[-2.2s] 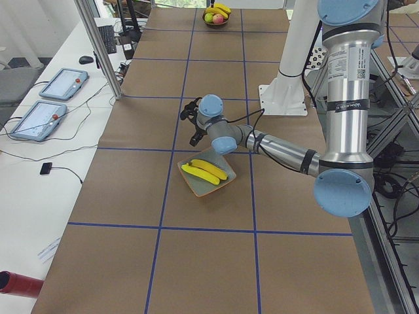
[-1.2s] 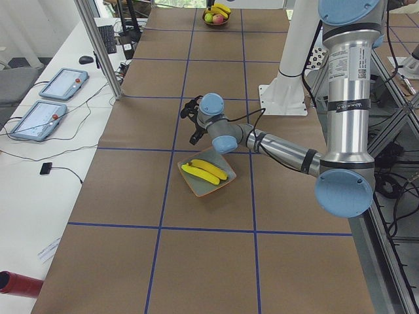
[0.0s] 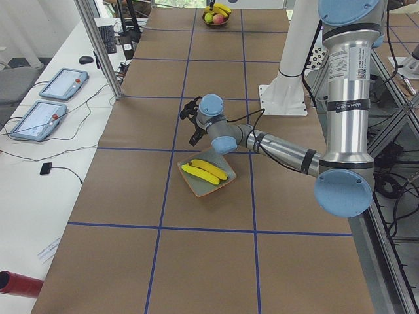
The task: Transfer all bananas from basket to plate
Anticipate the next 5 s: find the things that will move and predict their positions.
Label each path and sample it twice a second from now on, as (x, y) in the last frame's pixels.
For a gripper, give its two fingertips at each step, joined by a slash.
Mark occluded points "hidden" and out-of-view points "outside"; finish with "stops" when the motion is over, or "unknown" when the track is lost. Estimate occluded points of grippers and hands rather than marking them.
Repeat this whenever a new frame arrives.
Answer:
yellow banana: (216, 10) (205, 10) (194, 9) (186, 19) (184, 34) (188, 45) (193, 56) (195, 58) (197, 60) (198, 61) (198, 66)
robot's left gripper: (194, 143)/(206, 129) (194, 143)/(206, 129) (194, 138)/(204, 124) (189, 126)/(199, 112) (187, 102)/(195, 87) (192, 80)/(201, 65) (197, 72)/(206, 57) (202, 72)/(210, 57) (207, 72)/(215, 58) (211, 68)/(215, 61) (211, 73)/(215, 67)
robot's right gripper: (212, 11)/(213, 8) (207, 2)/outside (195, 1)/outside (181, 17)/(182, 15) (175, 33)/(177, 33) (177, 45)/(180, 47) (190, 53)/(192, 56) (197, 56)/(199, 59) (198, 55)/(200, 58) (196, 54)/(198, 58) (191, 48)/(196, 55)

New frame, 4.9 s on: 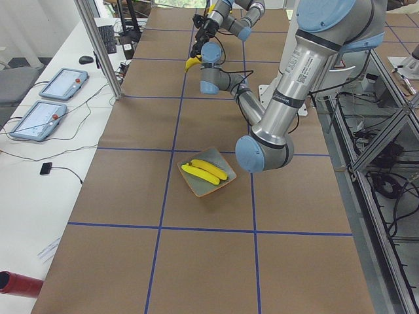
yellow banana: (198, 63) (197, 91) (195, 120) (199, 135) (204, 147) (210, 158) (211, 161) stops
robot's left gripper: (211, 71)/(215, 65) (209, 94)/(212, 88) (210, 126)/(214, 120) (214, 150)/(220, 145) (218, 163)/(223, 158) (214, 165)/(226, 155) (204, 158)/(217, 146) (197, 153)/(210, 140) stops
robot's right gripper: (192, 48)/(197, 56) (183, 45)/(188, 47) (181, 39)/(185, 36) (180, 30)/(183, 26) (181, 24)/(183, 19) (182, 21)/(184, 16) (188, 12)/(189, 7) (205, 6)/(204, 1) (217, 7)/(215, 2) (220, 8)/(219, 2) (220, 8)/(219, 4)

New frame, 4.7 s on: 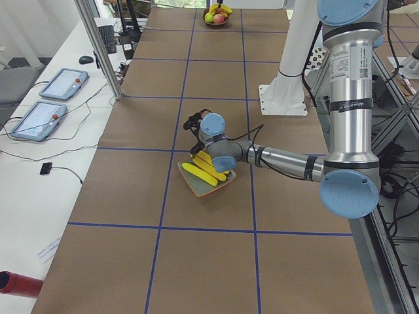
yellow banana: (221, 8) (221, 8) (221, 8) (218, 5) (209, 5) (197, 11) (185, 17) (180, 26) (178, 36) (183, 44) (189, 47)
robot's left gripper: (196, 152)/(209, 139) (196, 152)/(209, 139) (196, 152)/(209, 140) (196, 152)/(209, 140) (195, 151)/(208, 139) (189, 136)/(200, 123) (185, 107)/(194, 92) (196, 75)/(204, 60) (196, 62)/(203, 47) (200, 63)/(207, 47) (203, 63)/(209, 48)
robot's right gripper: (220, 8)/(219, 3) (220, 9)/(219, 5) (220, 9)/(219, 6) (217, 7)/(216, 4) (206, 1)/outside (191, 4)/(191, 1) (181, 17)/(182, 15) (174, 30)/(176, 29) (177, 37)/(180, 38) (185, 46)/(187, 48) (192, 49)/(193, 51)

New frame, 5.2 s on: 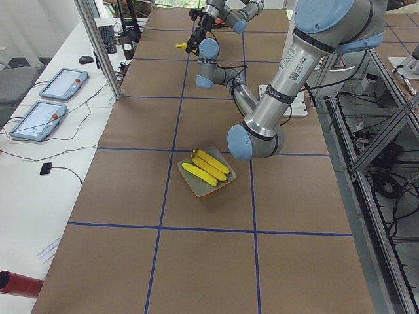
yellow banana: (191, 48) (191, 55) (192, 62) (194, 74) (201, 104) (208, 132) (212, 146) (211, 153) (211, 158) (213, 161) hidden
robot's left gripper: (203, 63)/(210, 48) (205, 60)/(208, 52) (205, 61)/(208, 54) (205, 81)/(208, 74) (212, 110)/(215, 103) (222, 140)/(225, 134) (226, 158)/(230, 151) (224, 165)/(228, 158) (217, 167)/(222, 160) (202, 164)/(212, 149) (182, 170)/(193, 154)
robot's right gripper: (193, 50)/(195, 52) (194, 50)/(196, 52) (193, 44)/(196, 49) (186, 37)/(189, 41) (179, 34)/(183, 33) (180, 26)/(182, 22) (182, 18)/(183, 13) (182, 17)/(183, 12) (182, 17)/(183, 12) (182, 17)/(183, 11) (187, 12)/(188, 6)

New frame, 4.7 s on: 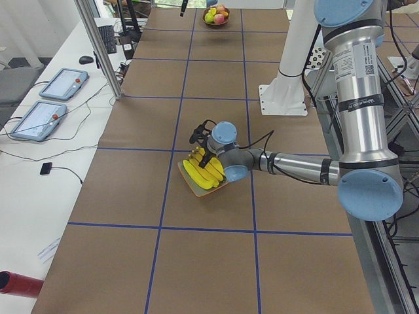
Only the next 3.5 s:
robot's left gripper: (195, 162)/(205, 146) (175, 179)/(188, 163) (169, 201)/(182, 182) (179, 223)/(188, 201) stops
robot's right gripper: (183, 16)/(184, 10) (190, 9)/(191, 4) (200, 2)/outside outside outside outside (208, 1)/outside (204, 6)/(206, 1)

